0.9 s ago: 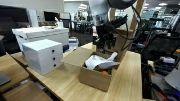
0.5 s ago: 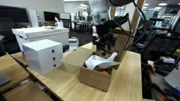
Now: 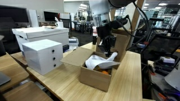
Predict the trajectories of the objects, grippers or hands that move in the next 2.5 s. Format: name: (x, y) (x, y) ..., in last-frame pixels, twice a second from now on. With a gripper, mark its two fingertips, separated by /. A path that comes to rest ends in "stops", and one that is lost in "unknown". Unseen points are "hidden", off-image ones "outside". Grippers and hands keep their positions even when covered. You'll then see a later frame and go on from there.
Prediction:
gripper: (109, 55)/(108, 57) (109, 55)/(108, 56) (114, 43)/(111, 47) (117, 28)/(113, 30) (120, 19)/(115, 20) (123, 18)/(118, 19)

